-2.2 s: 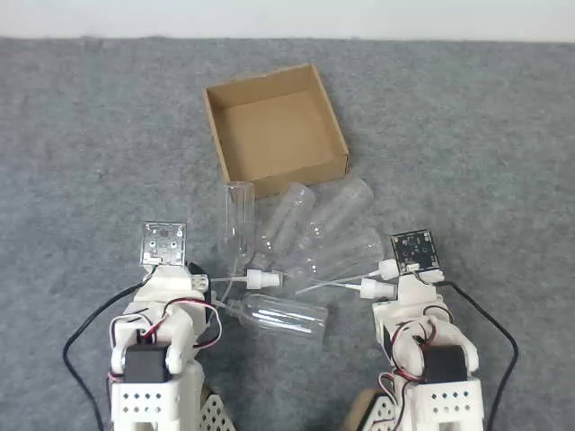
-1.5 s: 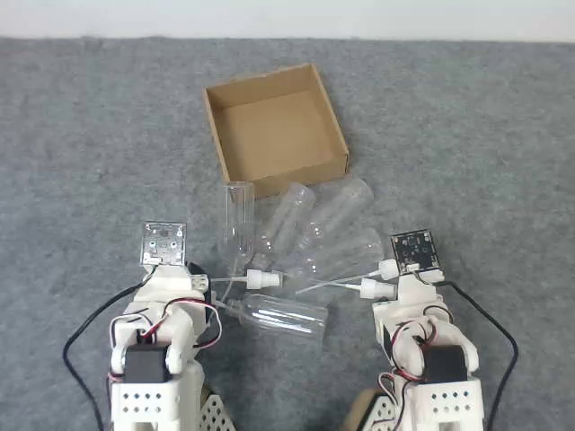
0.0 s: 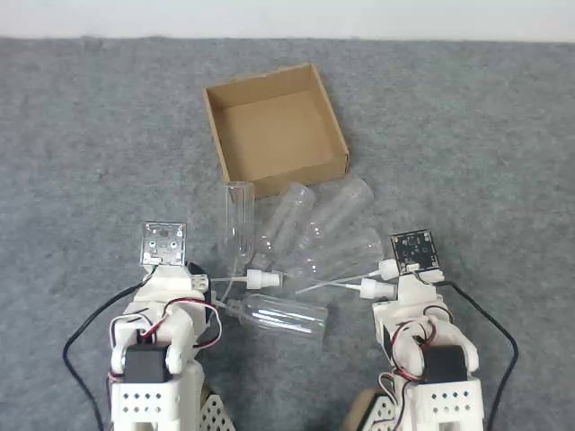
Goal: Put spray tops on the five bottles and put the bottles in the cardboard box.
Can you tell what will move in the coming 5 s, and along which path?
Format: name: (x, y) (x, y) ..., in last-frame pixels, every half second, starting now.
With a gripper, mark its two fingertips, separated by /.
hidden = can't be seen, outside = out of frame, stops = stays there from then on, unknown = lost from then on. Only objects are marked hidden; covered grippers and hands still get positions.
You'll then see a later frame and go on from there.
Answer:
right gripper: (404, 279)/(415, 277) (404, 279)/(415, 277) (404, 279)/(415, 277) (406, 281)/(417, 277) (414, 285)/(424, 278) (429, 278)/(440, 266) (445, 270)/(461, 254) (464, 252)/(505, 237) (465, 252)/(515, 229) (447, 246)/(487, 224) (411, 255)/(442, 227)

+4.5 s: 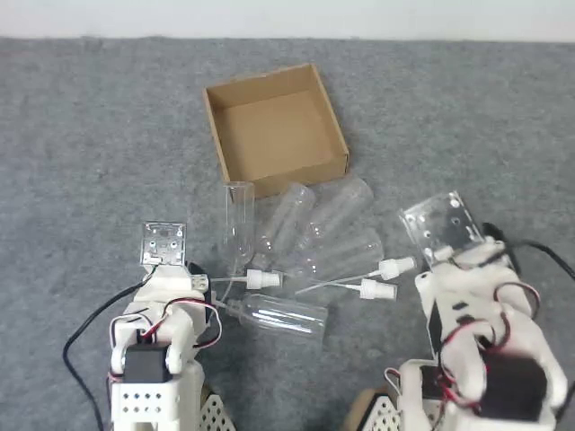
right gripper: (447, 246)/(487, 224) (411, 255)/(442, 227) (375, 264)/(397, 231) (351, 270)/(367, 232) (335, 275)/(348, 231) (323, 278)/(332, 232) (321, 278)/(330, 232) (326, 278)/(336, 231) (331, 278)/(343, 232) (333, 278)/(353, 235) (336, 278)/(362, 237)

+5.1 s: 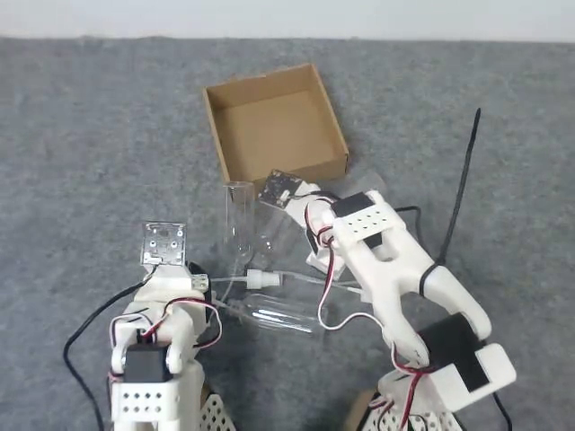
clear plastic bottle: (343, 262) (344, 262) (344, 262) (345, 266) (346, 268) (346, 268) (346, 268) (346, 268) (346, 268) (348, 267) (356, 259)
white spray top with tube: (371, 280) (371, 278) (371, 277) (372, 285) (374, 289) (376, 288) (376, 288) (376, 288) (376, 289) (376, 289) (371, 303)
white spray top with tube: (350, 289) (350, 286) (350, 286) (348, 292) (347, 295) (347, 295) (347, 295) (347, 295) (347, 295) (347, 295) (342, 303)
right gripper: (337, 277)/(364, 238) (338, 273)/(367, 236) (340, 273)/(363, 234) (342, 283)/(360, 239) (342, 286)/(362, 244) (341, 284)/(366, 245) (343, 284)/(364, 245) (344, 284)/(363, 245) (345, 285)/(363, 247) (348, 283)/(363, 248) (351, 278)/(363, 247)

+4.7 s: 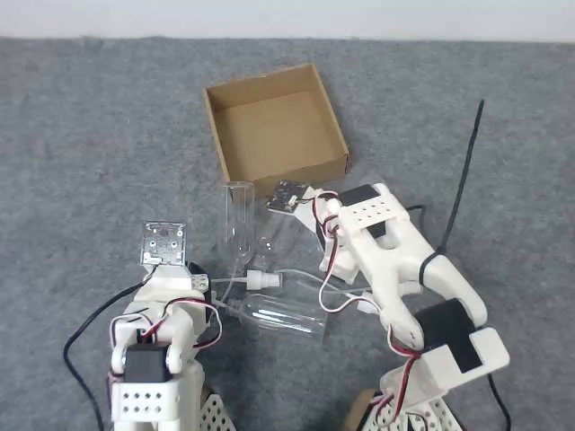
clear plastic bottle: (349, 267) (361, 253) (363, 245) (365, 238) (367, 230) (386, 219) (399, 214) (403, 212) stops
white spray top with tube: (376, 289) (368, 312) stops
white spray top with tube: (347, 295) (339, 308) stops
left gripper: (178, 271)/(190, 266) (172, 271)/(184, 266) (168, 272)/(180, 266) (164, 272)/(175, 267) (159, 273)/(171, 268) (159, 273)/(171, 268) (157, 273)/(169, 268) (156, 278)/(167, 279) (154, 281)/(165, 283) (159, 282)/(172, 284) (168, 291)/(184, 292)
right gripper: (349, 282)/(363, 249) (351, 276)/(363, 246) (356, 265)/(371, 240) (361, 255)/(379, 233) (367, 245)/(387, 227) (383, 233)/(407, 221) (393, 228)/(418, 218) stops

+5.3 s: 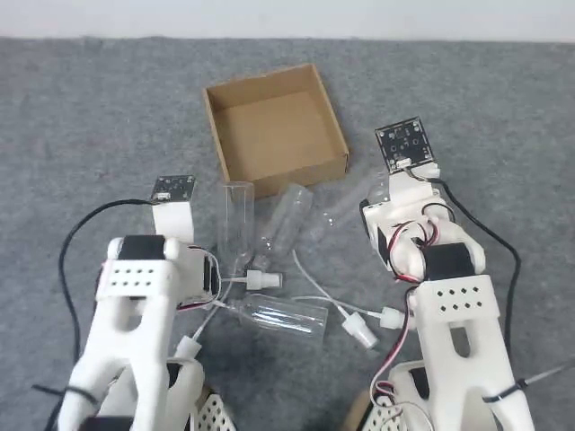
white spray top with tube: (223, 306) (221, 308) (220, 310) (218, 312) (218, 312) (218, 312) (216, 308) (201, 294) (183, 285) stops
left gripper: (173, 296)/(191, 297) (174, 296)/(193, 295) (174, 296)/(196, 292) (174, 296)/(198, 289) (174, 297)/(201, 308) (175, 299)/(204, 327) (173, 295)/(195, 328) (158, 281)/(172, 305) (140, 273)/(157, 281) (135, 275)/(160, 259) (137, 276)/(162, 252)

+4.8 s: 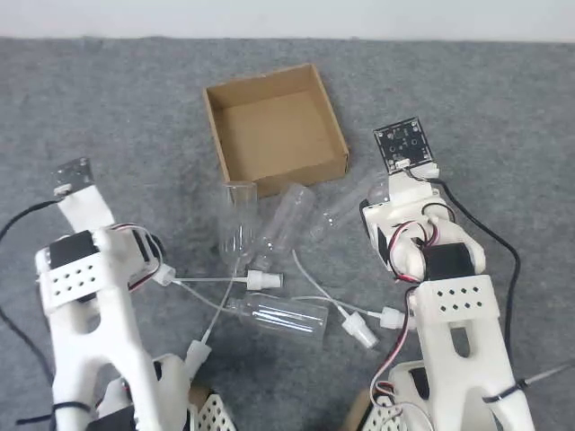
clear plastic bottle: (403, 212) (402, 215) (402, 215) (402, 215) (402, 215) (402, 215) (402, 215) (402, 215) (402, 215) (399, 223) (397, 227)
clear plastic bottle: (280, 315) (280, 315) (280, 315) (280, 315) (280, 315) (280, 315) (279, 327) (266, 345) (238, 347) (245, 347) (250, 347)
white spray top with tube: (181, 286) (181, 286) (181, 286) (181, 286) (181, 286) (181, 286) (179, 291) (173, 301) (168, 308) (158, 303) (152, 300)
left gripper: (136, 276)/(161, 251) (139, 277)/(164, 254) (140, 276)/(165, 253) (139, 274)/(165, 251) (138, 274)/(165, 254) (140, 276)/(165, 255) (144, 274)/(167, 260) (145, 269)/(165, 262) (137, 276)/(158, 269) (126, 275)/(144, 265) (119, 275)/(136, 262)
right gripper: (396, 225)/(421, 216) (394, 229)/(420, 220) (394, 229)/(420, 220) (394, 229)/(420, 220) (394, 229)/(420, 220) (394, 229)/(420, 220) (394, 229)/(420, 220) (394, 229)/(420, 220) (394, 229)/(420, 220) (391, 235)/(416, 226) (389, 238)/(414, 229)

